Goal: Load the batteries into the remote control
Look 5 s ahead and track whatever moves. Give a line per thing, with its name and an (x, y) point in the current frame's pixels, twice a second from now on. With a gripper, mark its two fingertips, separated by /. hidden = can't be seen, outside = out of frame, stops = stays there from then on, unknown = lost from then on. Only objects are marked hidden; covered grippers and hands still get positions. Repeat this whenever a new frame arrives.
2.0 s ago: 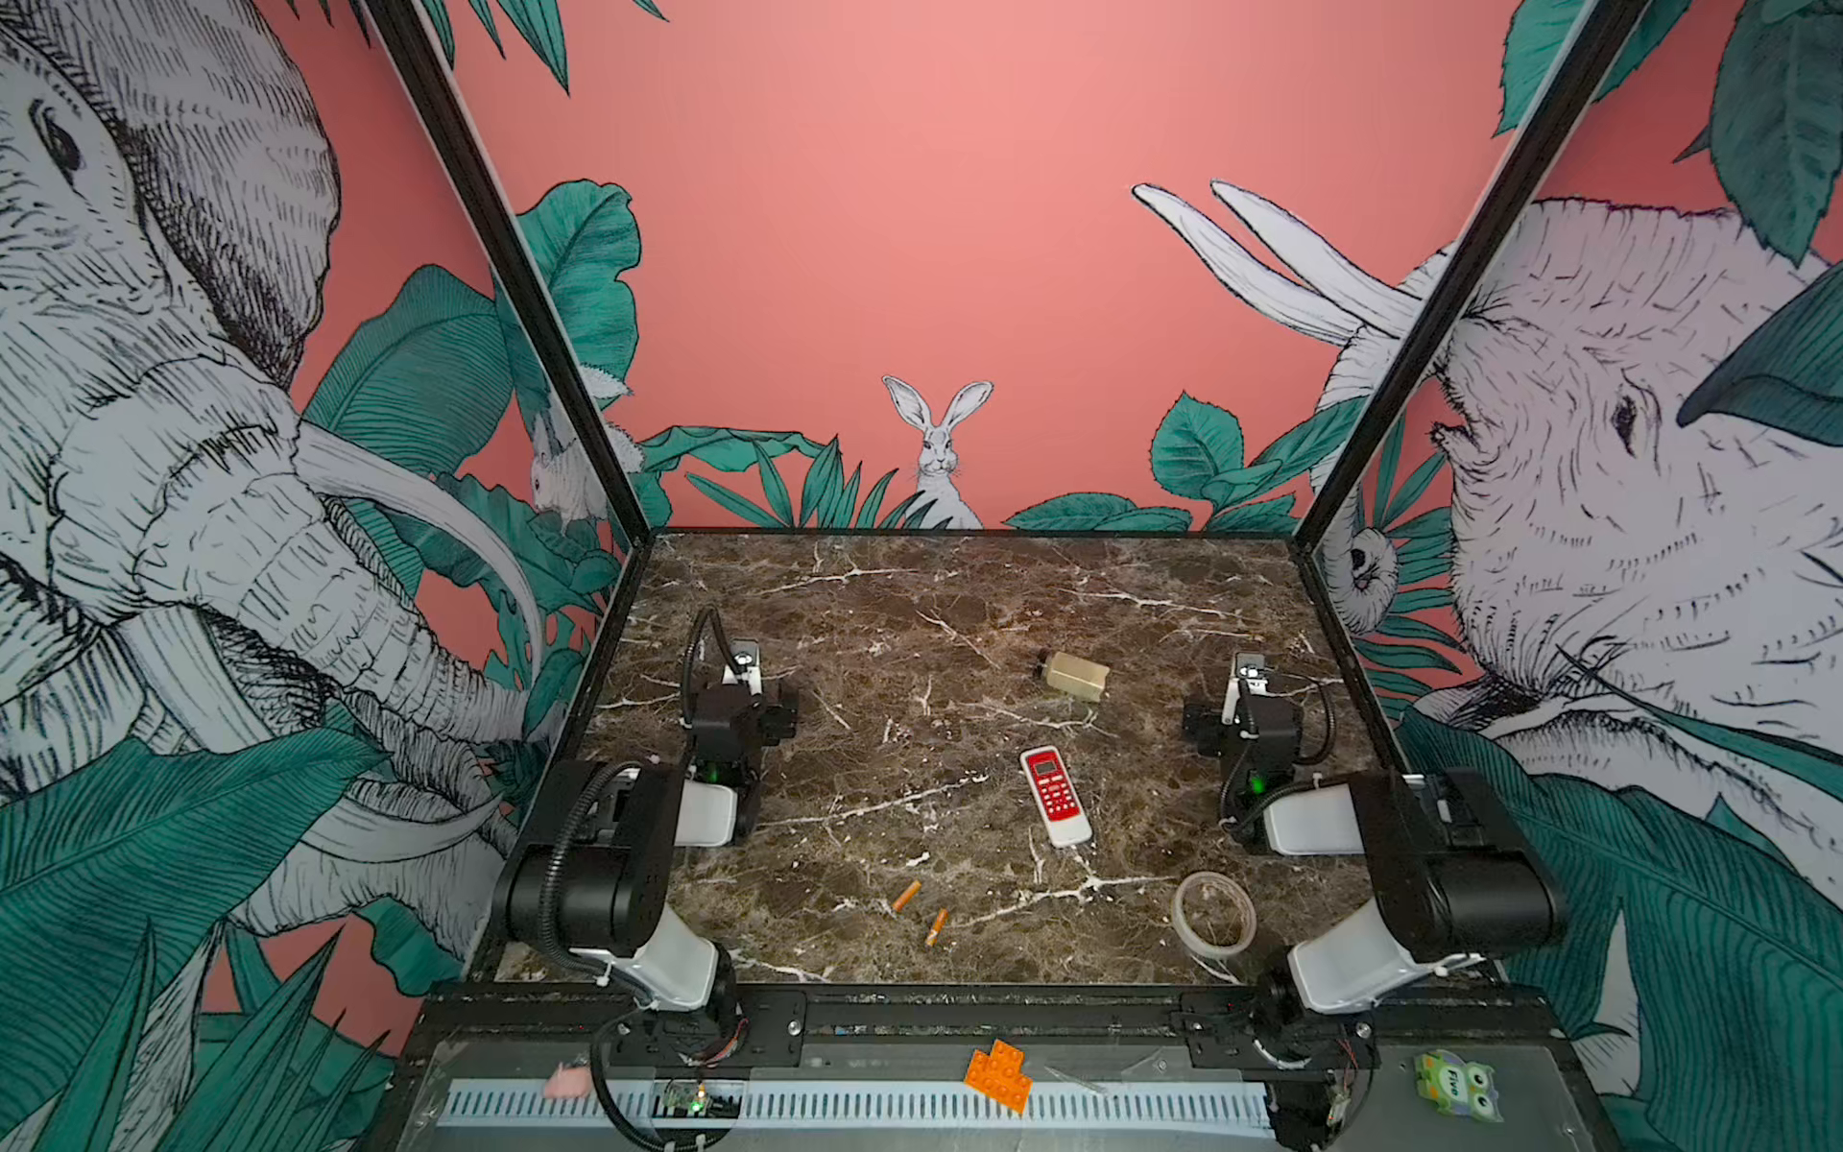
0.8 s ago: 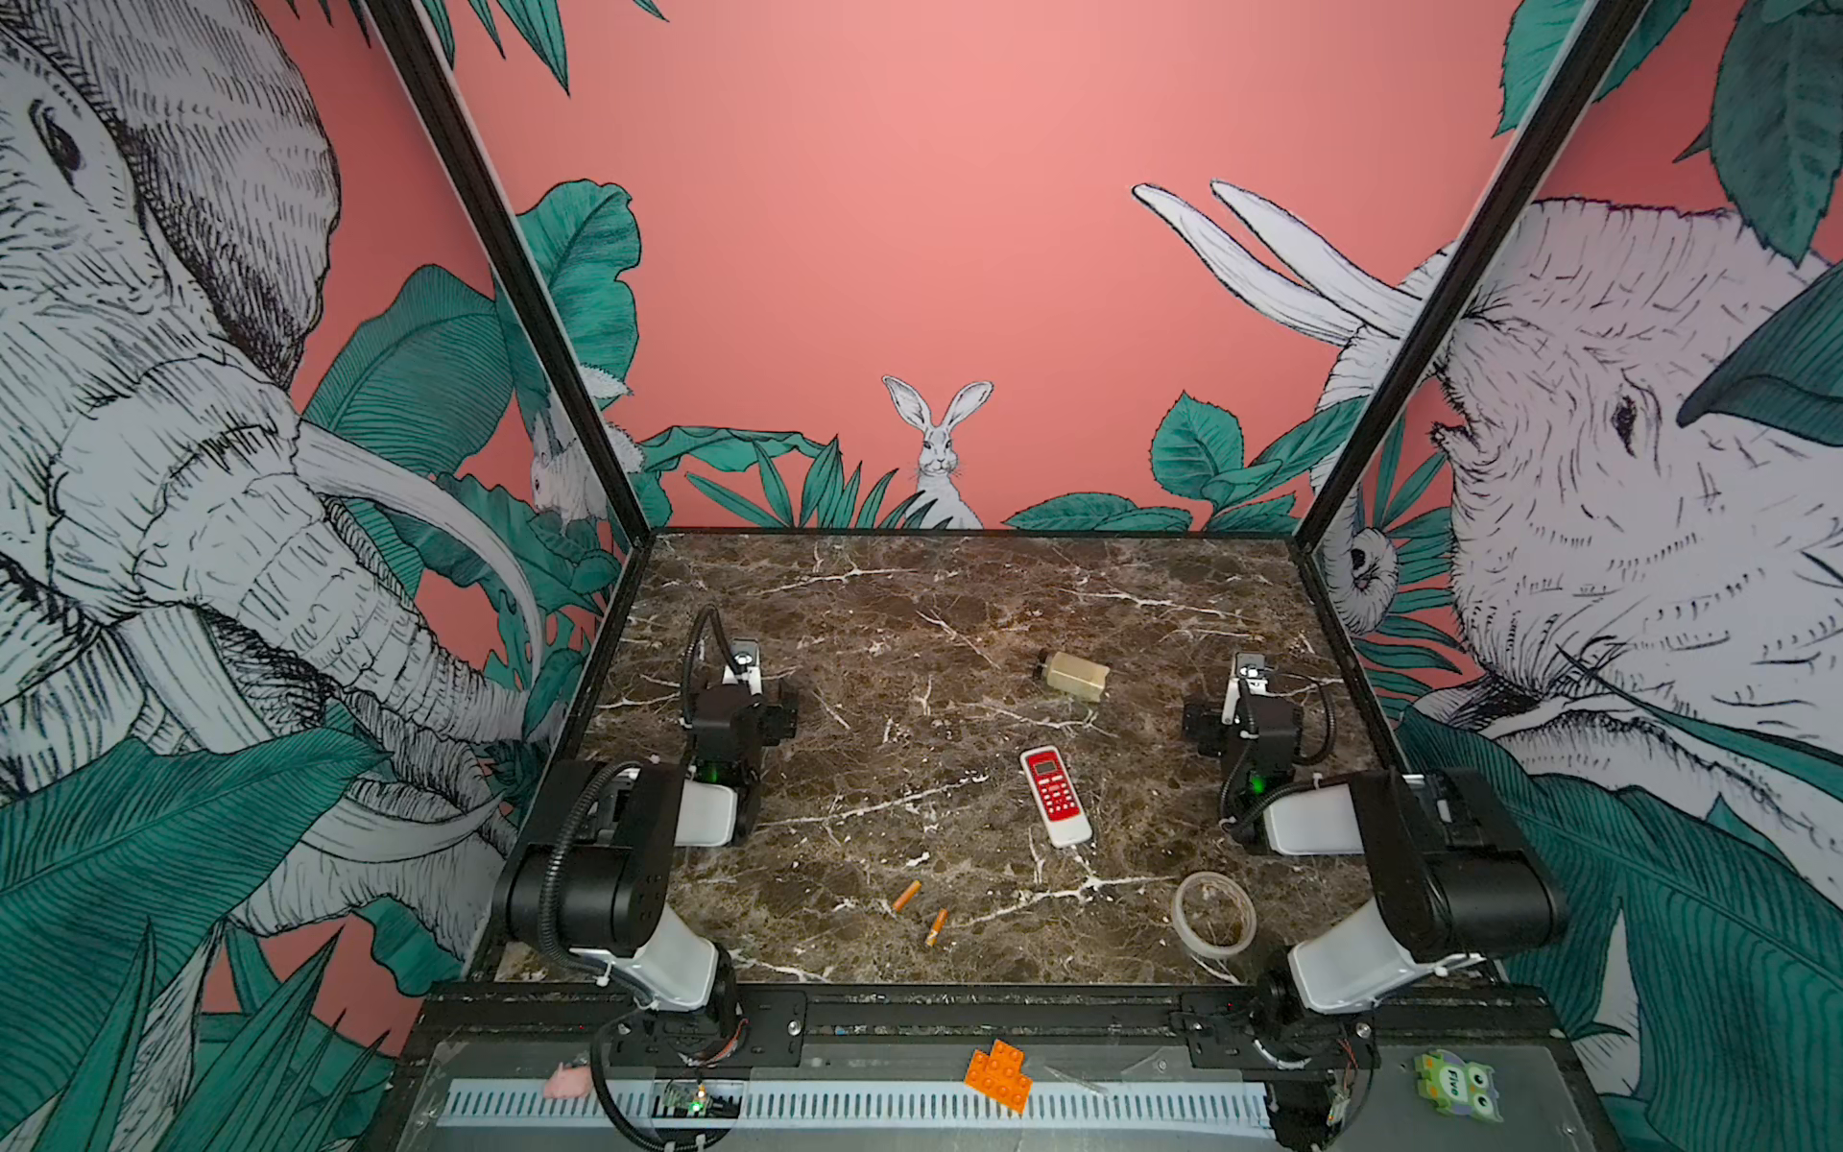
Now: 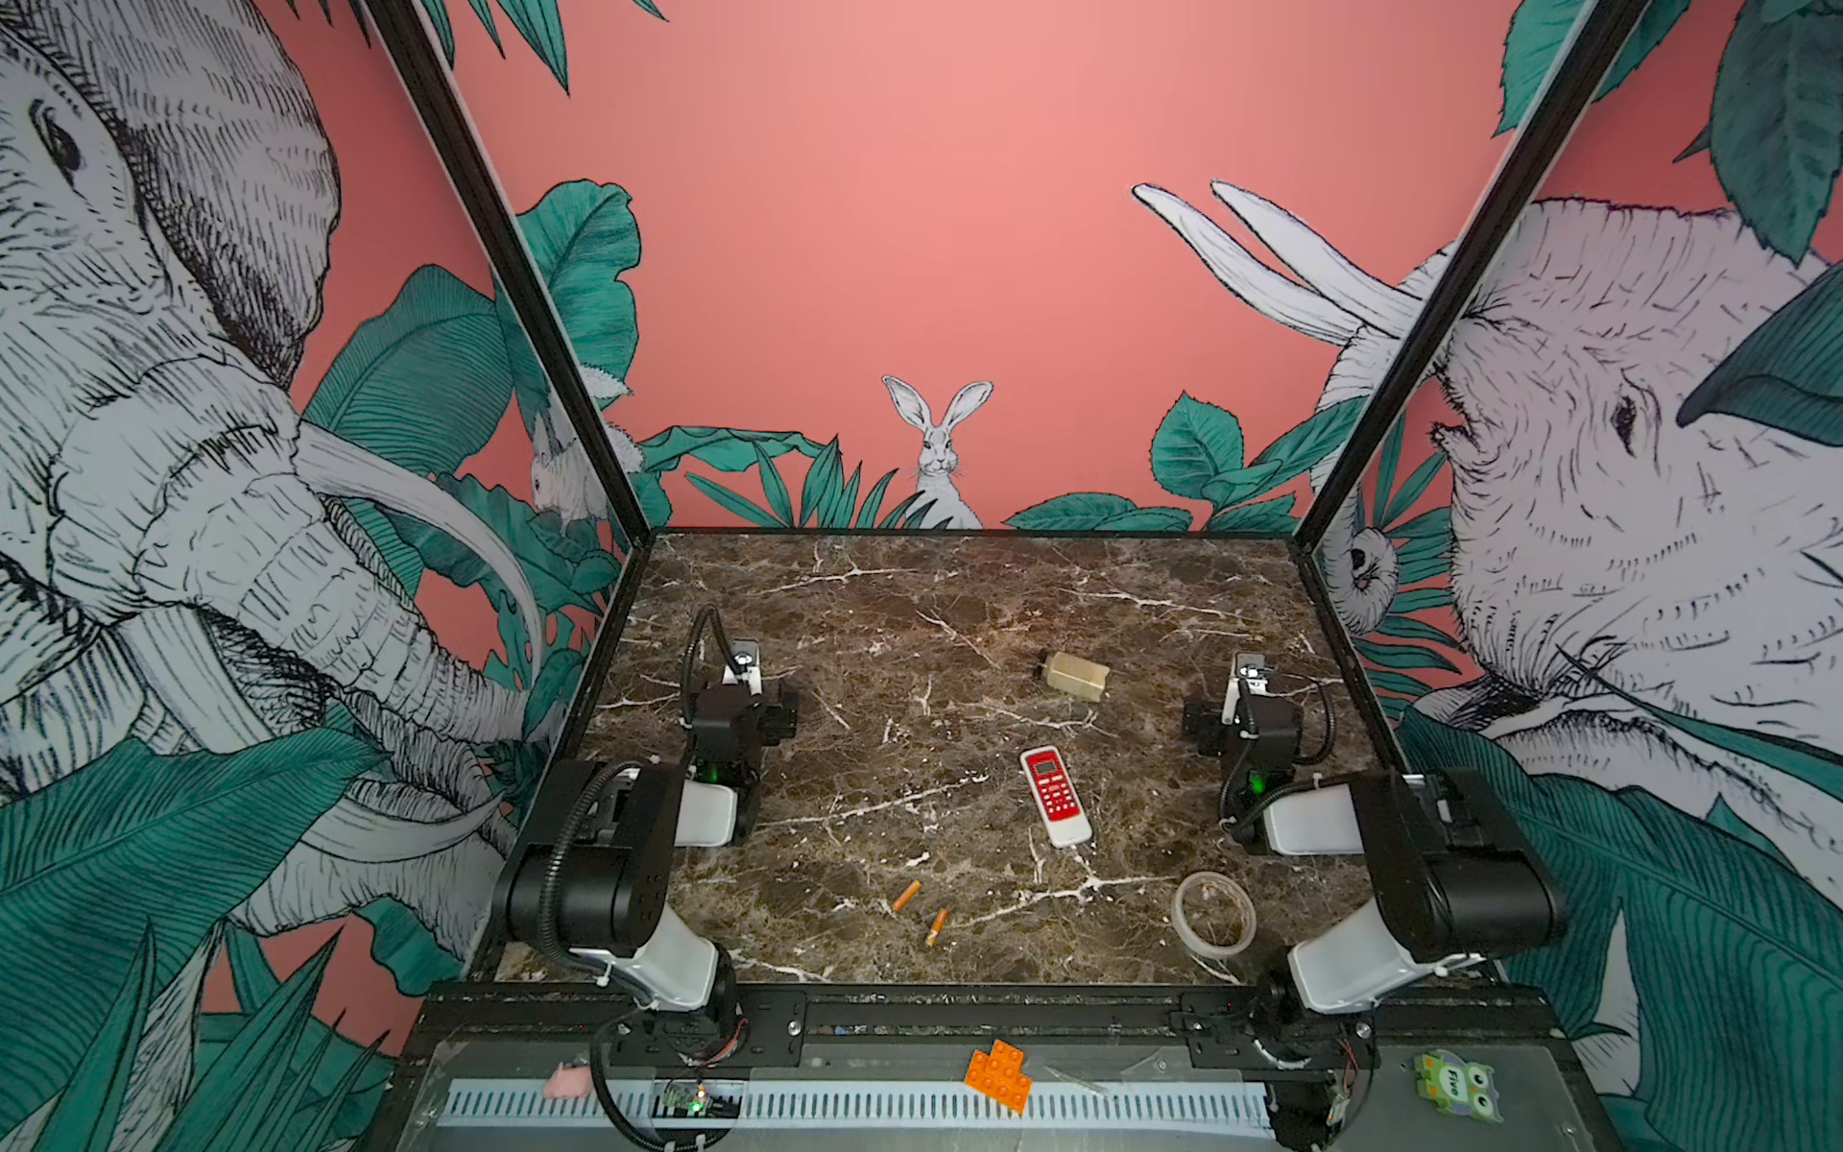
robot's left gripper: (705, 677)/(774, 680) (697, 662)/(768, 663) (728, 663)/(801, 663) (839, 717)/(904, 730) (882, 746)/(942, 762) (889, 747)/(947, 764) (900, 744)/(956, 759) stops
robot's right gripper: (1200, 691)/(1270, 700) (1218, 662)/(1293, 673) (1155, 692)/(1225, 690) (1079, 772)/(1139, 748) (1045, 835)/(1101, 801) (1037, 826)/(1091, 797) (1041, 825)/(1086, 803) stops

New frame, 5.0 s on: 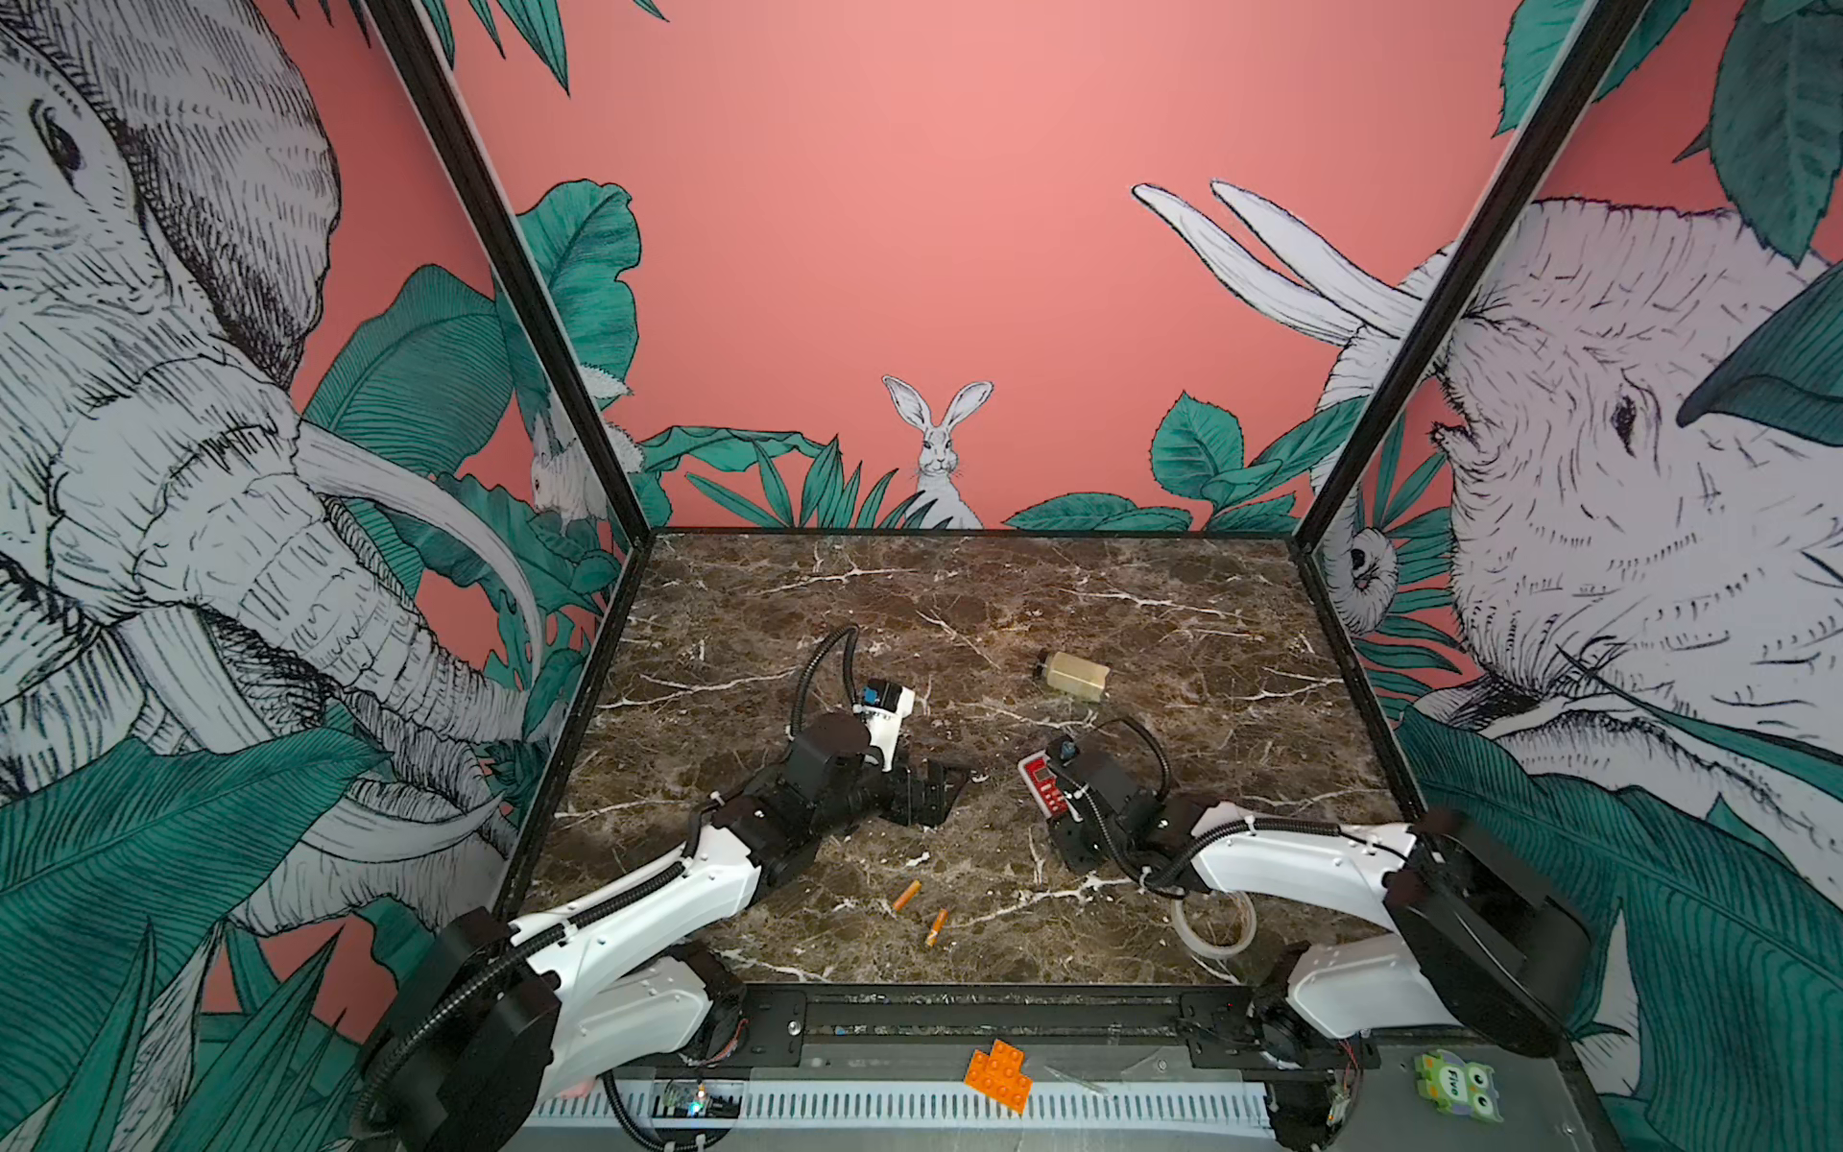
red and white remote control: (1057, 798) (1040, 769) (1011, 757) (991, 760) (979, 766) (979, 775) (979, 780) (979, 780) (976, 760) stops
robot's left gripper: (910, 755)/(965, 770) (945, 741)/(989, 769) (963, 729)/(996, 773) (985, 724)/(1004, 780) (999, 733)/(1009, 782) (1007, 747)/(1013, 782) (1000, 752)/(1006, 788) (1001, 751)/(1008, 787) (990, 729)/(1007, 755) (947, 715)/(975, 714) (937, 718)/(966, 711)
robot's right gripper: (1053, 830)/(1084, 814) (1037, 809)/(1064, 789) (1014, 807)/(1034, 780) (1004, 819)/(1014, 785) (998, 827)/(1002, 792) (998, 833)/(1000, 796) (1000, 839)/(1001, 801) (1000, 839)/(1002, 801) (1003, 829)/(1024, 768) (985, 801)/(1015, 748) (979, 791)/(1008, 749)

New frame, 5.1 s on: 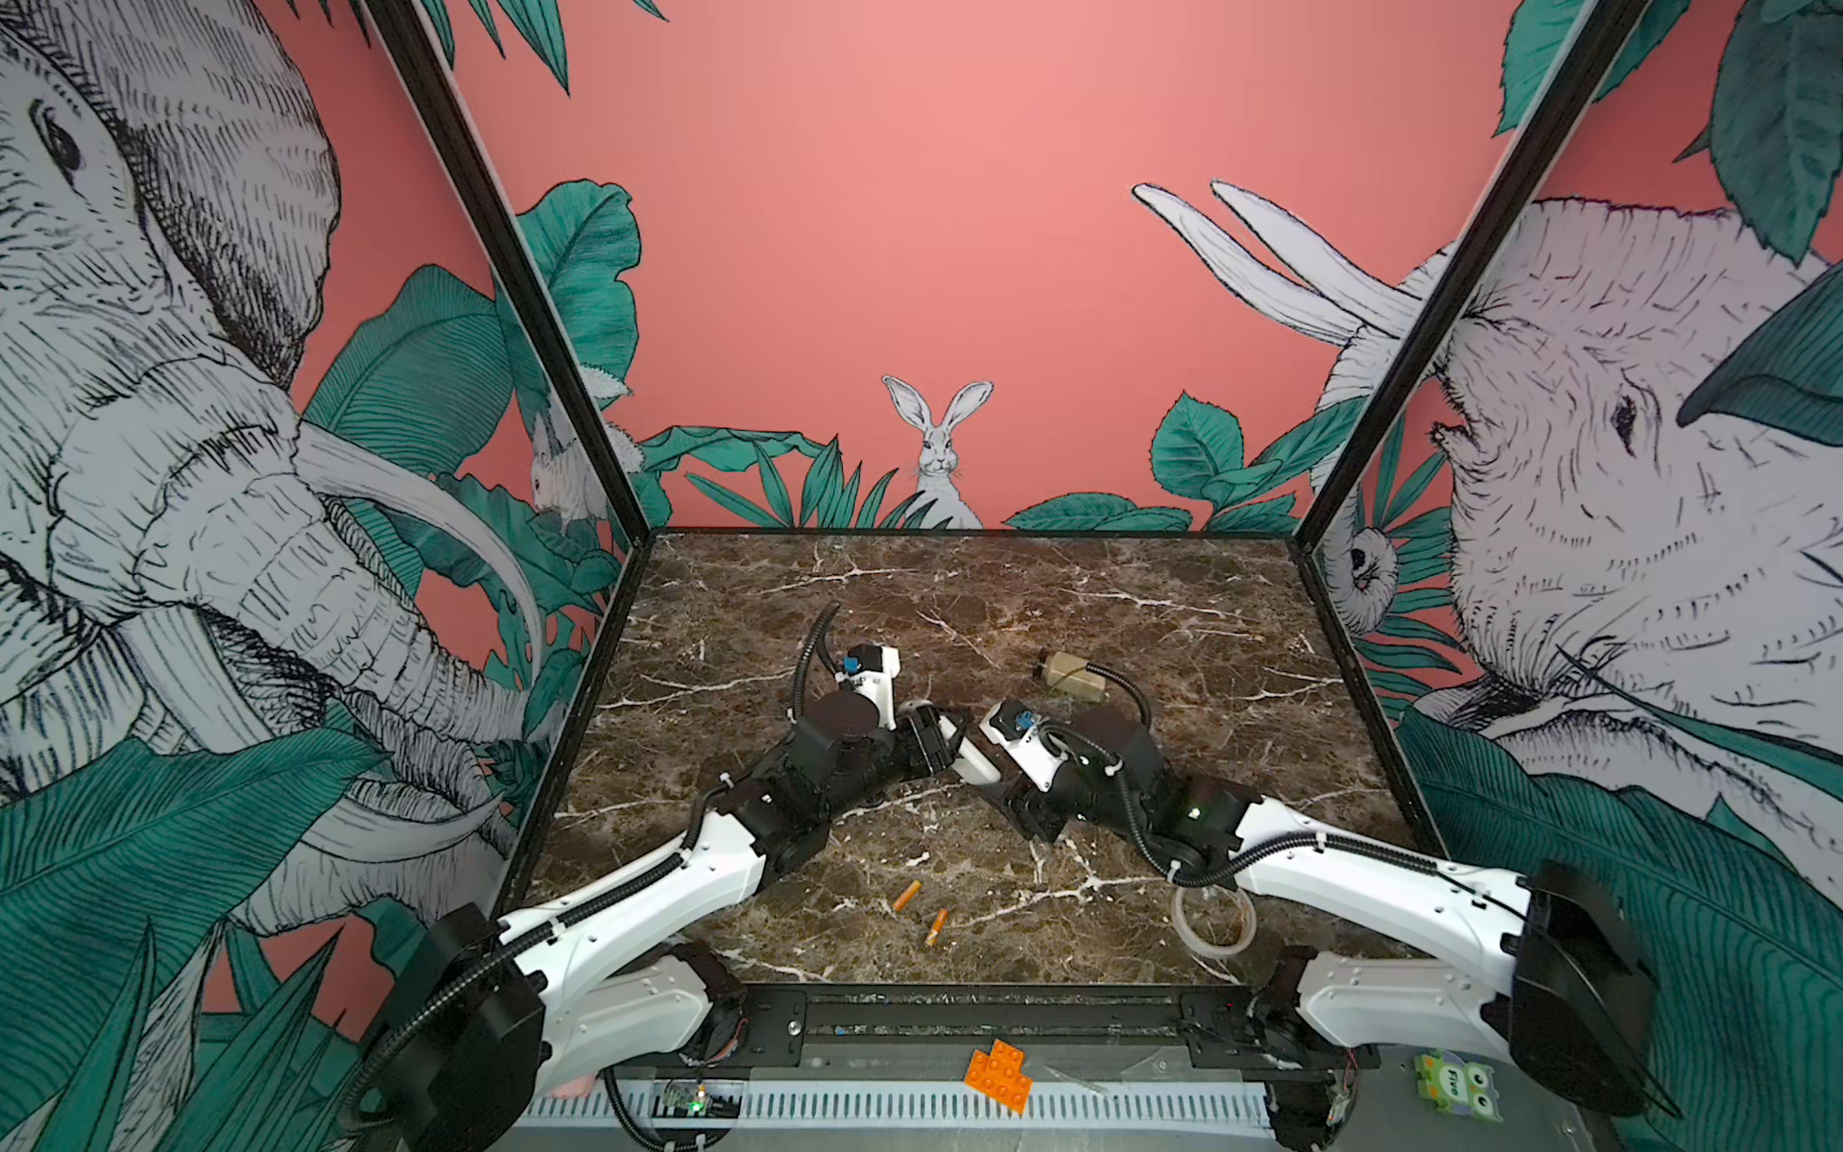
red and white remote control: (971, 749) (971, 749) (971, 749) (971, 717) (971, 752) (968, 780) (972, 790) (971, 787) (964, 768) (959, 754) (958, 745)
white battery cover: (996, 786) hidden hidden (994, 749) (996, 783) (996, 812) (999, 822) (997, 821) (991, 797) (989, 779) (991, 767)
robot's left gripper: (938, 719)/(966, 710) (943, 715)/(969, 704) (943, 715)/(969, 706) (923, 704)/(971, 704) (930, 718)/(971, 751) (954, 737)/(971, 766) (964, 753)/(971, 769) (964, 747)/(967, 752) (947, 717)/(953, 719) (936, 707)/(942, 708) (928, 700)/(934, 700)
robot's right gripper: (977, 791)/(1005, 751) (974, 773)/(988, 753) (975, 773)/(980, 765) (987, 762)/(992, 755) (990, 796)/(992, 787) (992, 821)/(993, 812) (994, 832)/(994, 823) (995, 839)/(996, 797) (1002, 814)/(1019, 759) (1009, 770)/(1038, 748) (991, 753)/(1008, 743)

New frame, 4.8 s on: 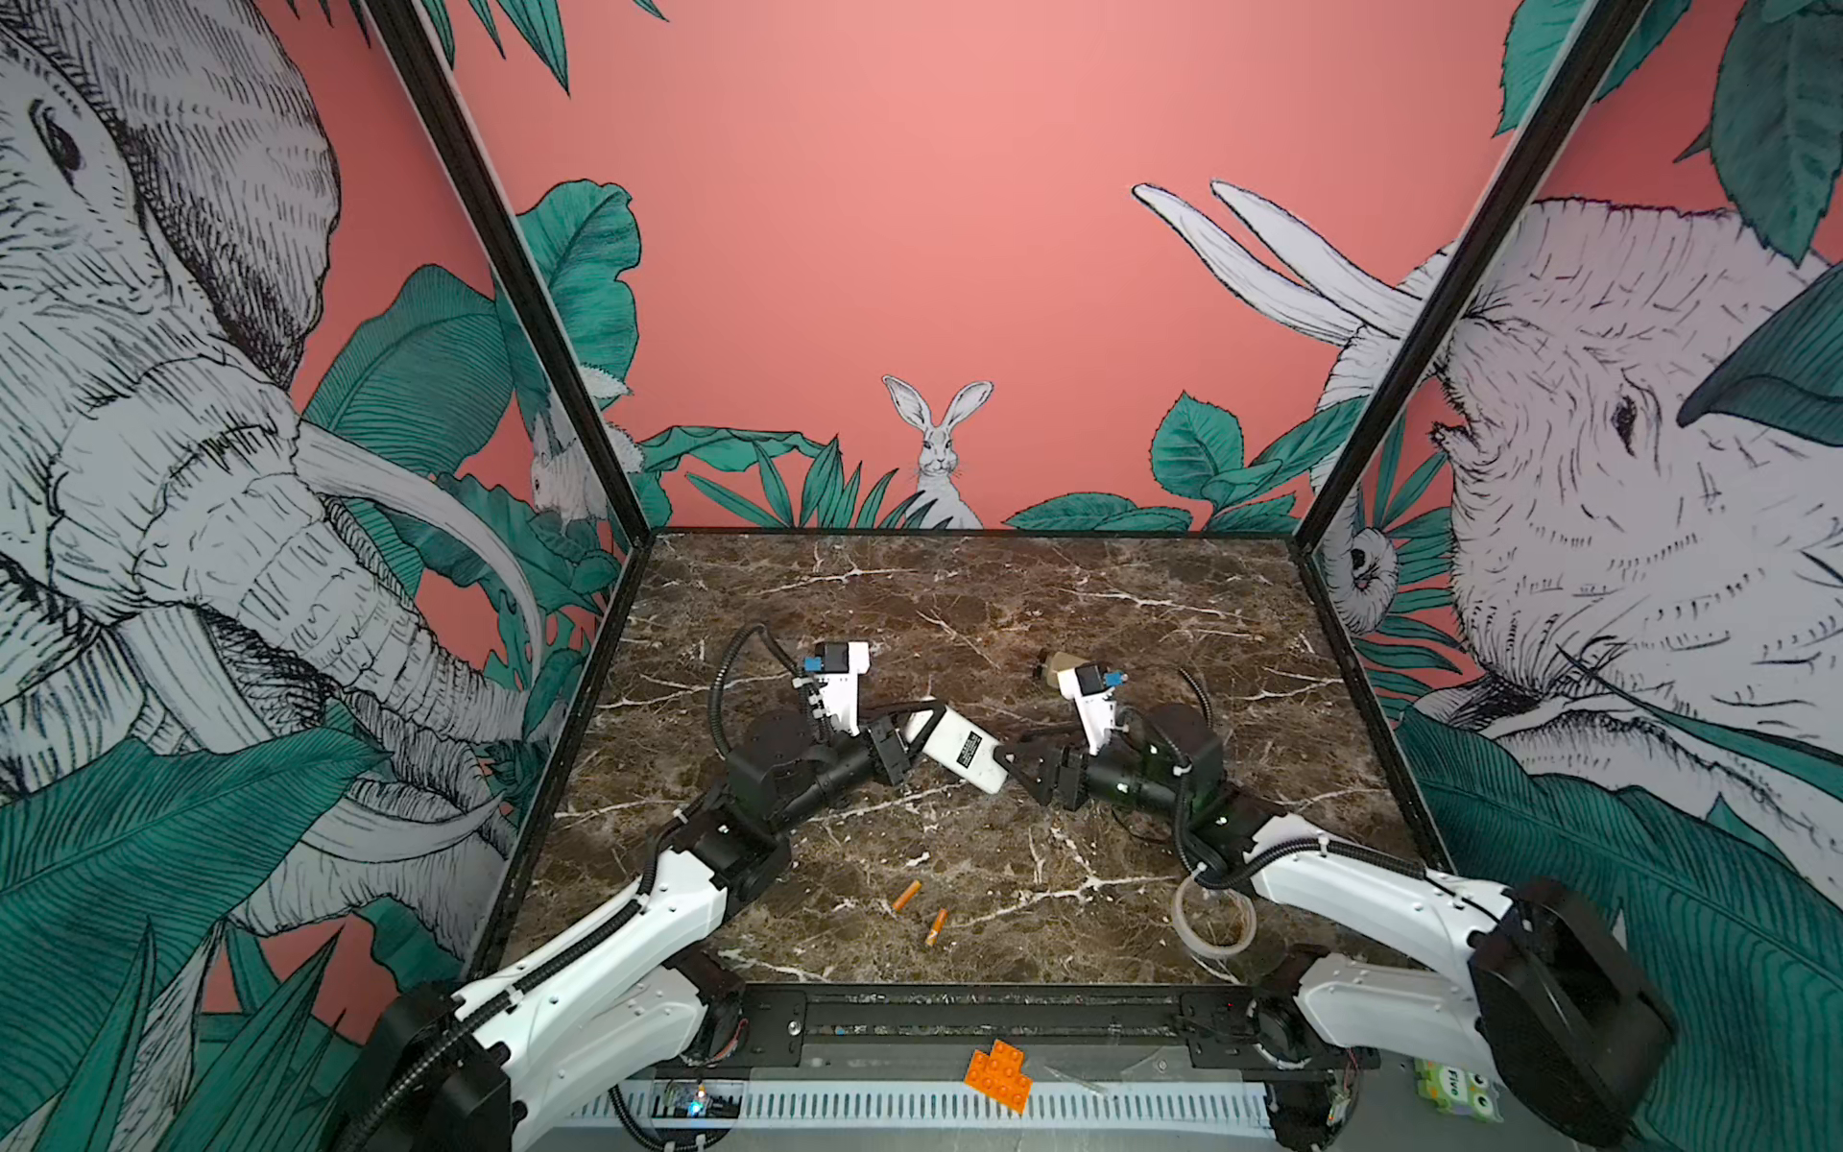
red and white remote control: (959, 749) (956, 739) (953, 729) (953, 719) (951, 717) (948, 724) (941, 741) (933, 759) (924, 778) stops
white battery cover: (991, 772) (991, 761) (991, 749) (991, 737) (991, 732) (988, 738) (1000, 757) (1016, 777) (1031, 798) stops
robot's left gripper: (932, 701)/(938, 702) (923, 695)/(929, 695) (923, 692)/(929, 692) (921, 681)/(926, 681) (916, 679)/(921, 678) (915, 688)/(921, 688) (909, 694)/(915, 693) (901, 714)/(908, 712) (903, 738)/(910, 736) stops
robot's right gripper: (996, 754)/(1017, 742) (987, 752)/(1001, 743) (983, 753)/(993, 747) (988, 740)/(993, 738) (990, 737)/(993, 735) (987, 741)/(987, 741) (993, 742)/(993, 742) (1023, 789)/(1023, 789) (1031, 800)/(1031, 800) (1034, 795)/(1041, 797) (1037, 788)/(1049, 793)

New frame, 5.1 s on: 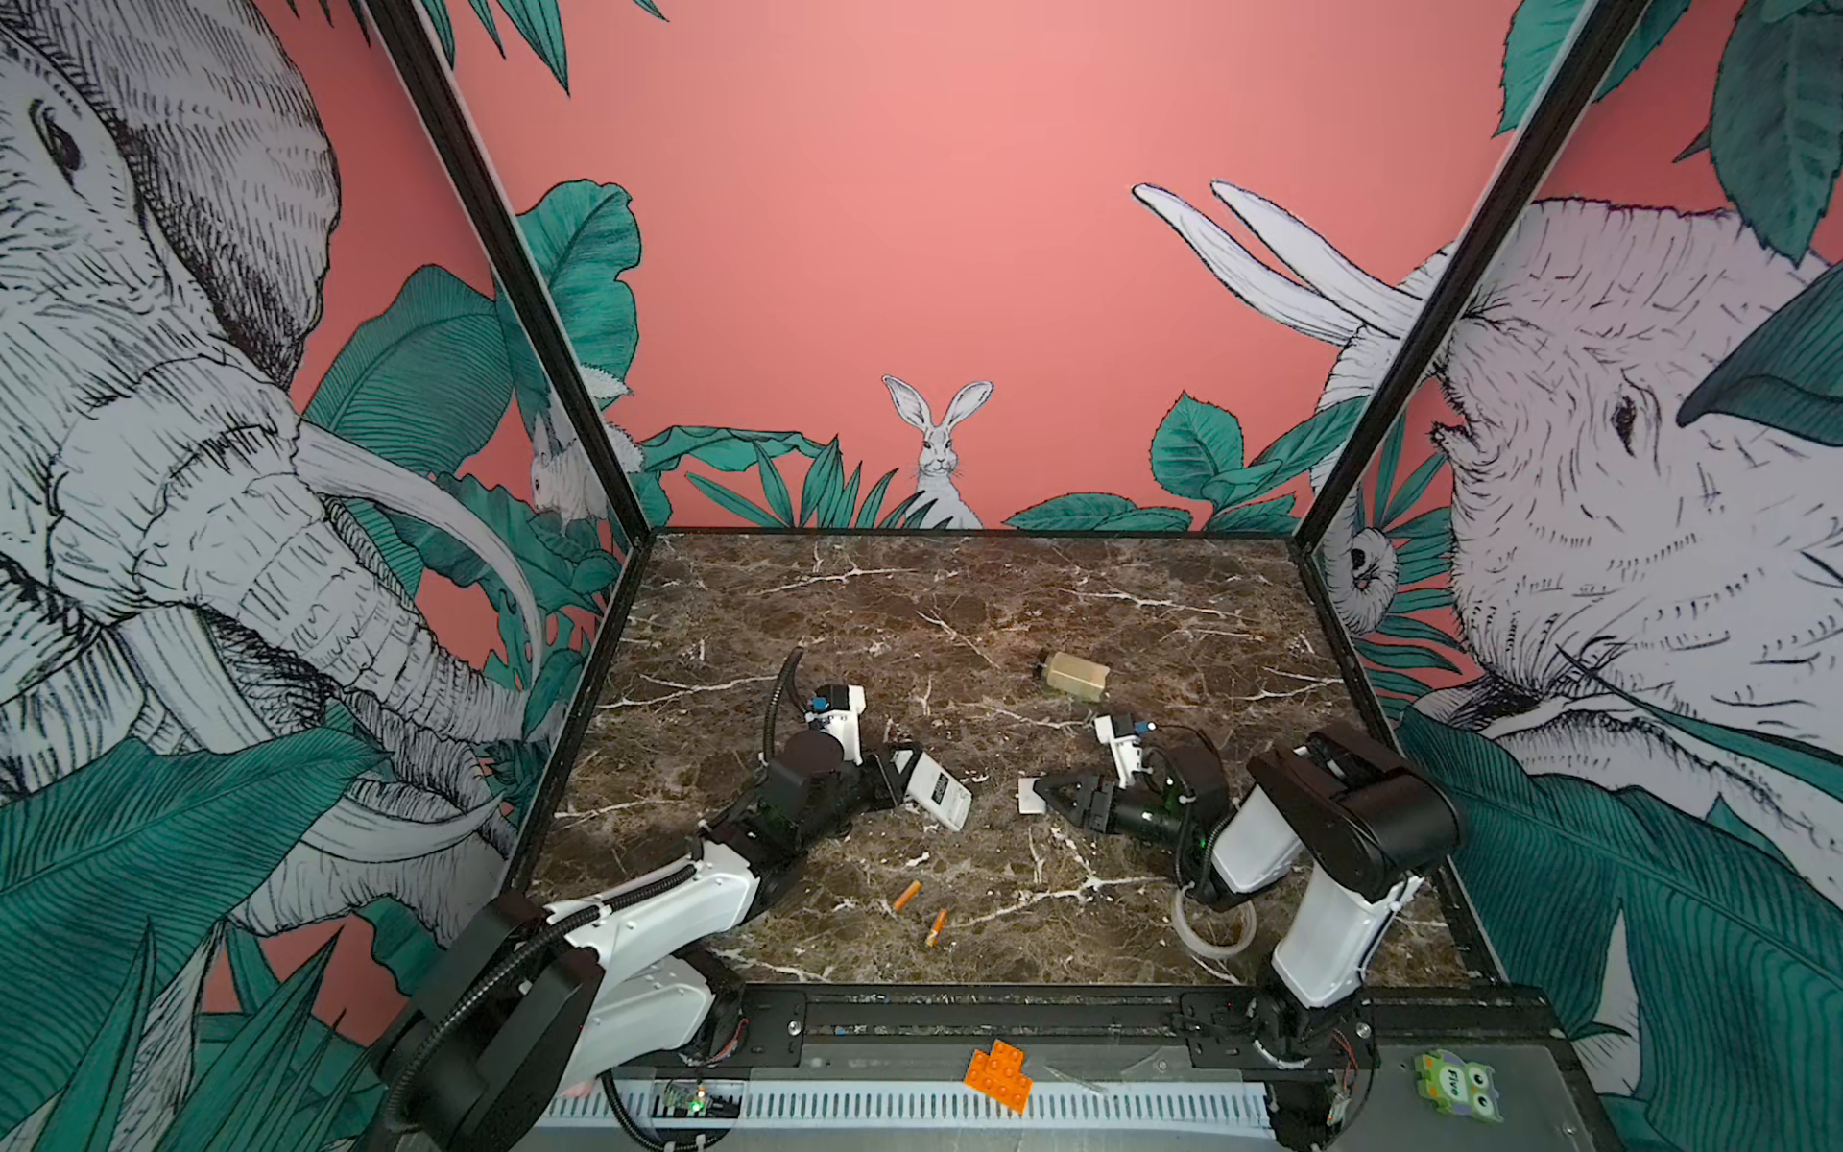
robot's left gripper: (909, 747)/(916, 745) (910, 750)/(917, 748) (903, 745)/(910, 743) (881, 768)/(904, 761) (865, 781)/(897, 773) (855, 788)/(891, 785) (852, 804)/(884, 804) (852, 823)/(881, 824) (867, 852)/(893, 853) stops
robot's right gripper: (1037, 787)/(1050, 792) (1037, 765)/(1055, 766) (1049, 765)/(1080, 754) (1054, 773)/(1088, 758) (1056, 779)/(1091, 760) (1020, 829)/(1050, 786) (998, 875)/(1030, 823) (972, 796)/(1004, 744) (944, 767)/(975, 732) (931, 772)/(958, 741) (938, 792)/(966, 765)

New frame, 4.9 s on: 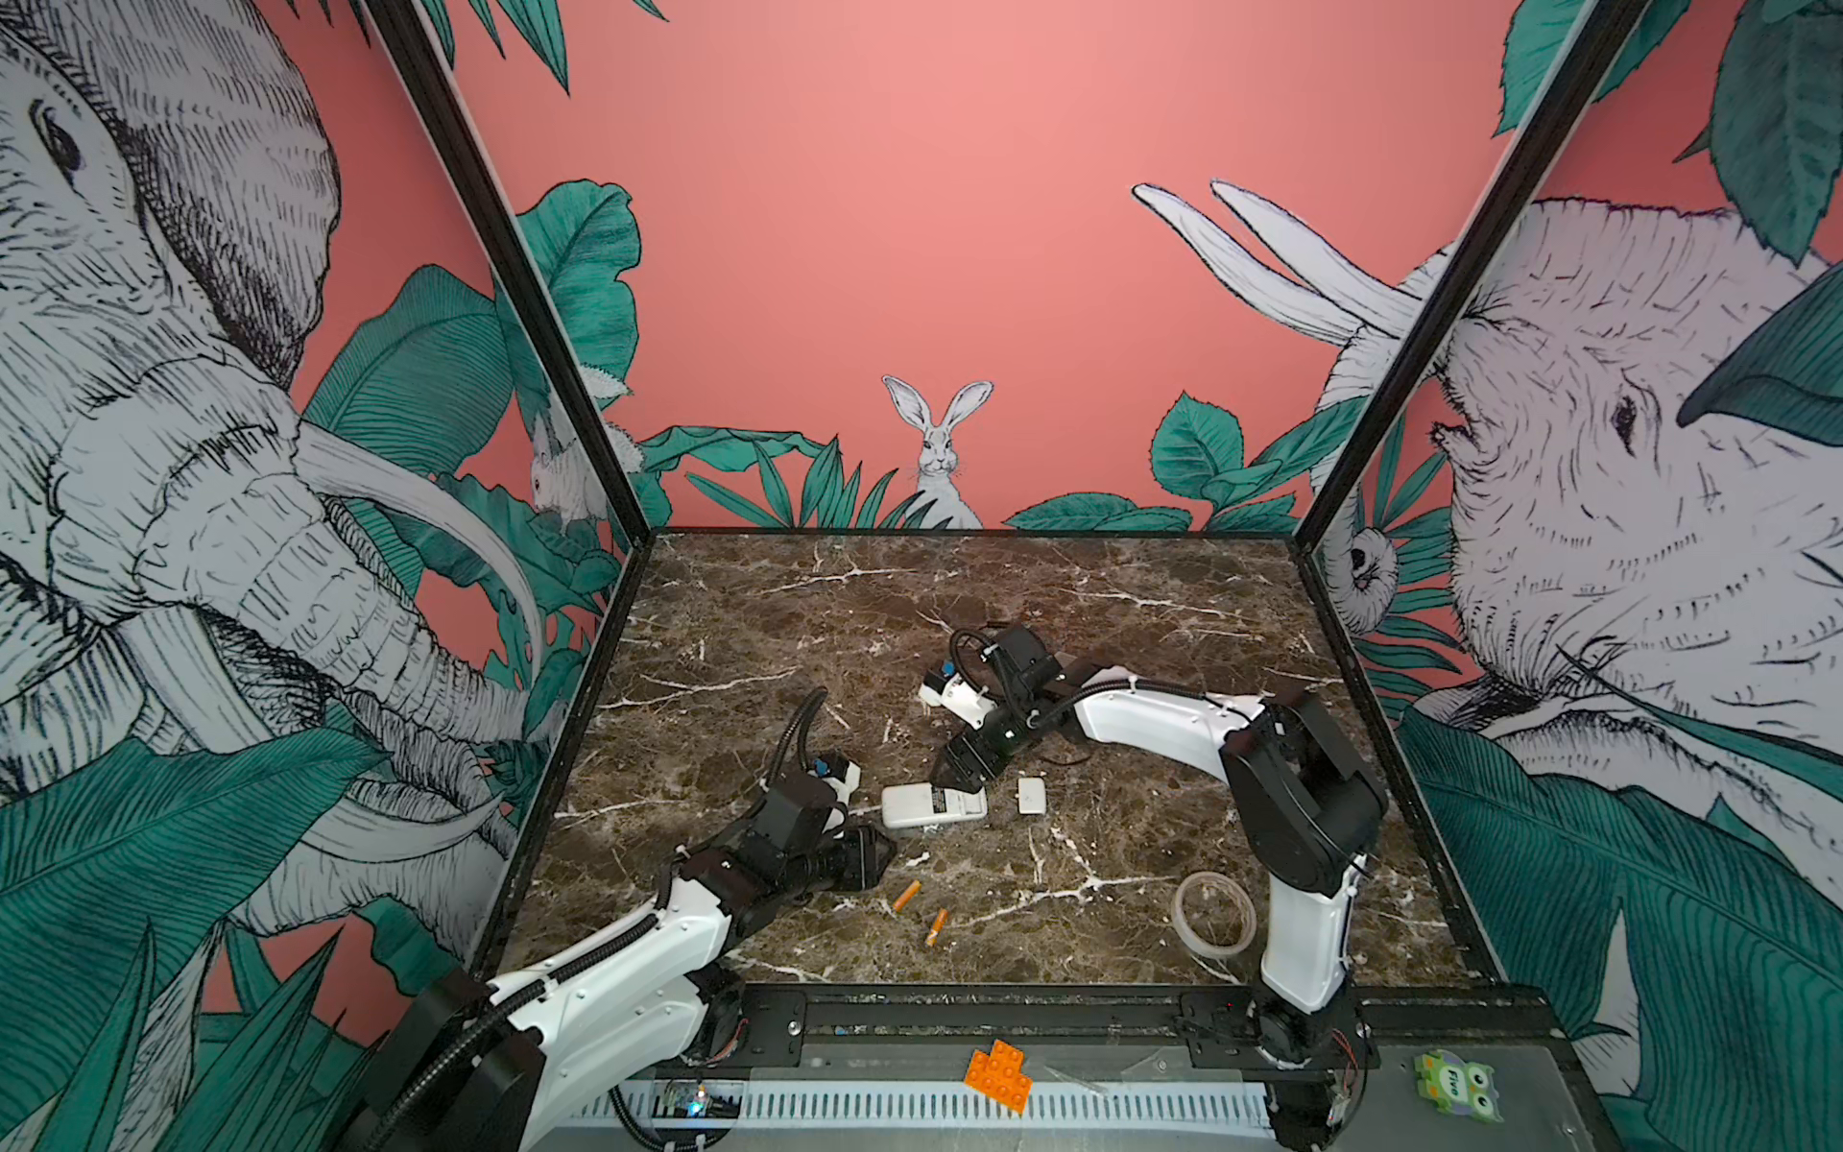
robot's left gripper: (868, 849)/(894, 848) (878, 845)/(904, 844) (883, 838)/(909, 837) (886, 833)/(912, 832) (882, 834)/(909, 833) (874, 850)/(906, 856) (897, 854)/(924, 865) (904, 869)/(926, 880) (905, 879)/(923, 889) (903, 878)/(925, 891) (928, 891)/(950, 902)
robot's right gripper: (932, 780)/(959, 751) (943, 805)/(969, 780) (941, 807)/(965, 782) (941, 808)/(964, 784) (942, 809)/(966, 784) (968, 808)/(992, 773) (991, 812)/(1019, 773) (1006, 787)/(1040, 751) stops

